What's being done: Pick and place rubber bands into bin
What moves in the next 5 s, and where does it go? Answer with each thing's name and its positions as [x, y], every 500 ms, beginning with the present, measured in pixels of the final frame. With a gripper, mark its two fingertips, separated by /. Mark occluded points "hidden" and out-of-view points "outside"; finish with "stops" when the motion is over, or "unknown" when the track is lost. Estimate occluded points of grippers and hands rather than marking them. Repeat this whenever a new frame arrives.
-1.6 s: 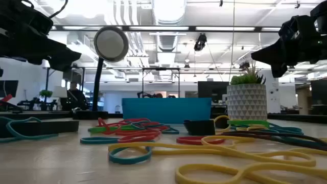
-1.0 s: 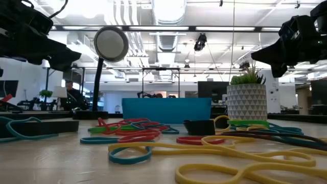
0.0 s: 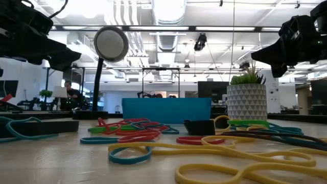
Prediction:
robot's left gripper: [79, 64]/[65, 57] [79, 64]/[66, 57] [79, 64]/[66, 57] [83, 11]/outside outside outside outside [91, 9]/outside [104, 44]/[101, 28] [96, 52]/[90, 31] [70, 61]/[61, 39]
robot's right gripper: [250, 58]/[250, 58] [250, 57]/[250, 57] [249, 41]/[249, 41] [250, 28]/[250, 28] outside outside outside [204, 6]/[204, 6] [238, 49]/[237, 52] [235, 61]/[233, 69] [231, 50]/[230, 57]

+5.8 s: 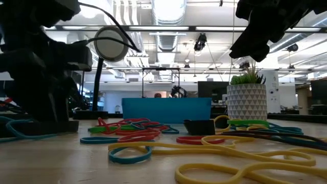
large wide black rubber band: [37, 128] [39, 128] [68, 107] [122, 64] [149, 60] [171, 79] [171, 83] [172, 87] [176, 101] hidden hidden
long thin teal rubber band: [25, 130] [25, 130] [51, 125] [96, 111] [92, 124] stops
robot's left gripper: [65, 129]/[56, 131] [65, 133]/[63, 134] [89, 98]/[89, 98] [131, 39]/[131, 39] [159, 36]/[159, 36] [172, 58]/[172, 58] [170, 56]/[170, 56] [168, 72]/[170, 72] [157, 80]/[161, 81] [165, 62]/[168, 60] [141, 41]/[143, 37]
robot's right gripper: [231, 53]/[230, 57] [231, 54]/[230, 58] [231, 54]/[230, 57] [231, 54]/[230, 57] [231, 54]/[230, 57] [231, 54]/[230, 57] [231, 54]/[230, 57] [229, 54]/[229, 57] [227, 55]/[227, 57] [230, 73]/[230, 75] [221, 110]/[222, 110]

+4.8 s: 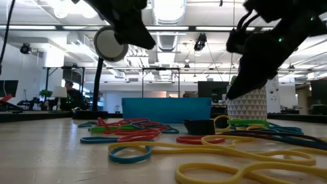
small wide black rubber band: [222, 123] [222, 123] [222, 122] [218, 115] [205, 92] [196, 77] hidden hidden hidden hidden hidden
robot's left gripper: [151, 47]/[153, 44] [128, 42]/[130, 39] [126, 46]/[128, 42] [127, 48]/[128, 45] [128, 47]/[130, 44] [128, 46]/[130, 43] [129, 45]/[131, 41] [126, 52]/[128, 48] [90, 97]/[88, 95] [82, 119]/[82, 121] [85, 113]/[85, 113]
robot's right gripper: [227, 101]/[227, 102] [223, 115]/[224, 116] [224, 119]/[225, 120] [218, 127]/[218, 128] [203, 95]/[203, 95] [193, 78]/[193, 78] [183, 86]/[183, 86] [176, 86]/[181, 86] [179, 60]/[180, 64] [198, 13]/[197, 21] [209, 6]/[207, 13]

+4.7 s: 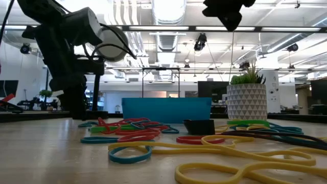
long thin teal rubber band: [92, 124] [92, 124] [91, 124] [90, 124] [92, 122] [108, 109] [137, 87] [154, 81] [164, 83] hidden hidden
robot's left gripper: [85, 116]/[86, 117] [87, 115]/[87, 113] [90, 126]/[91, 125] [91, 136]/[90, 137] [93, 133]/[93, 133] [118, 93]/[118, 93] [140, 59]/[140, 59] [160, 57]/[160, 57] [164, 64]/[164, 64] [161, 69]/[161, 69] [162, 70]/[165, 71]
robot's right gripper: [204, 7]/[203, 14] [209, 6]/[207, 13] [209, 6]/[207, 14] [209, 7]/[208, 13] [209, 8]/[208, 13] [209, 9]/[208, 14] [210, 15]/[209, 19] [212, 20]/[211, 24] [214, 28]/[214, 31] [213, 29]/[213, 33] [213, 30]/[212, 33]

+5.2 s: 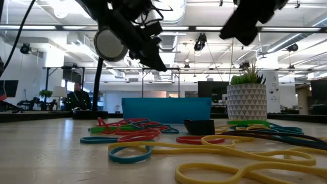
small wide black rubber band: hidden hidden hidden hidden hidden [25, 104] [120, 61] [156, 71] [175, 88] hidden hidden
robot's left gripper: [162, 70]/[164, 70] [122, 51]/[119, 46] [42, 53]/[27, 41] [5, 98]/outside outside [24, 118]/[23, 118] [133, 54]/[133, 54] [157, 73]/[157, 73] [173, 80]/[175, 80] [166, 82]/[170, 83] [154, 56]/[154, 54]
robot's right gripper: [222, 37]/[221, 40] [224, 51]/[221, 55] [224, 73]/[220, 77] [225, 58]/[222, 62] [226, 57]/[223, 61] [226, 57]/[223, 61] [231, 62]/[228, 66] [229, 63]/[227, 66] [226, 63]/[225, 67] [221, 58]/[220, 61] [200, 63]/[198, 67]

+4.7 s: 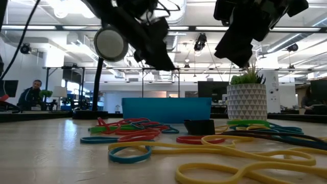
small wide black rubber band: [199, 127] [199, 127] [199, 127] [199, 127] [200, 127] [195, 110] [193, 99] [193, 89] hidden hidden hidden
robot's left gripper: [169, 69]/[173, 68] [141, 56]/[141, 54] [127, 55]/[125, 52] [127, 53]/[126, 50] [128, 53]/[126, 50] [128, 53]/[126, 50] [136, 53]/[135, 50] [141, 66]/[142, 62] [140, 73]/[141, 68] [134, 87]/[133, 82] [137, 104]/[135, 101]
robot's right gripper: [216, 53]/[215, 57] [190, 91]/[190, 95] [176, 102]/[182, 108] [187, 107]/[194, 113] [194, 131]/[203, 133] [191, 113]/[192, 113] [187, 69]/[187, 69] [190, 92]/[190, 92] [180, 90]/[183, 91] [180, 71]/[182, 73] [207, 43]/[206, 50]

